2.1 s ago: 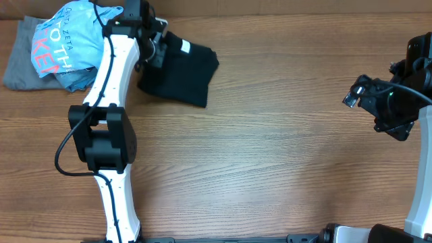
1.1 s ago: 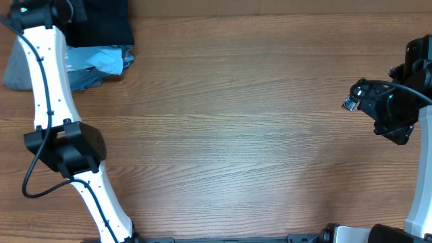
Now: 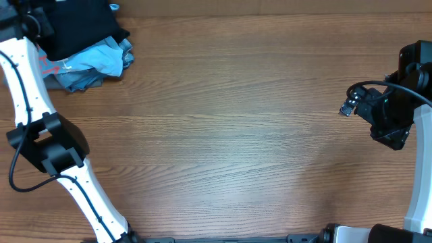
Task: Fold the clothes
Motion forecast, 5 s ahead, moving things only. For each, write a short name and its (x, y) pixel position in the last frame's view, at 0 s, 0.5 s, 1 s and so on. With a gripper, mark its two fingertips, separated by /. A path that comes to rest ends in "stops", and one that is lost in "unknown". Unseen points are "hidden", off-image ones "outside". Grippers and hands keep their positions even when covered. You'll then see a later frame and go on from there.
robot's left gripper: (25, 26)/(42, 20) (20, 17)/(41, 7) (48, 15)/(55, 12) (51, 34)/(60, 30) outside (80, 23)/(93, 19) (57, 8)/outside (61, 32)/(105, 20) (75, 79)/(123, 76) (97, 181)/(149, 194) (97, 185)/(149, 197)
robot's right gripper: (341, 114)/(375, 137) (337, 112)/(370, 136) (333, 113)/(366, 136) (334, 113)/(368, 136) (335, 113)/(368, 136) (335, 113)/(369, 136) (340, 105)/(373, 129) (356, 143)/(395, 165) (331, 193)/(366, 207) (329, 190)/(362, 205) (326, 192)/(359, 205)

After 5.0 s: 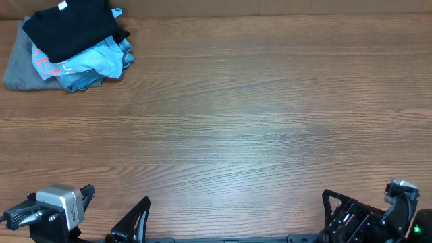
robot's left gripper: (97, 185)/(149, 197) (97, 185)/(149, 197) (97, 185)/(149, 196) (97, 185)/(148, 196) (97, 185)/(148, 196) (97, 185)/(148, 196) (97, 185)/(148, 196) (97, 185)/(149, 197) (108, 159)/(156, 176) (131, 139)/(164, 147) (126, 141)/(156, 141)
robot's right gripper: (326, 192)/(359, 205) (323, 195)/(357, 206) (336, 174)/(373, 178) (317, 140)/(351, 136) (315, 134)/(349, 128) (310, 137)/(341, 137) stops

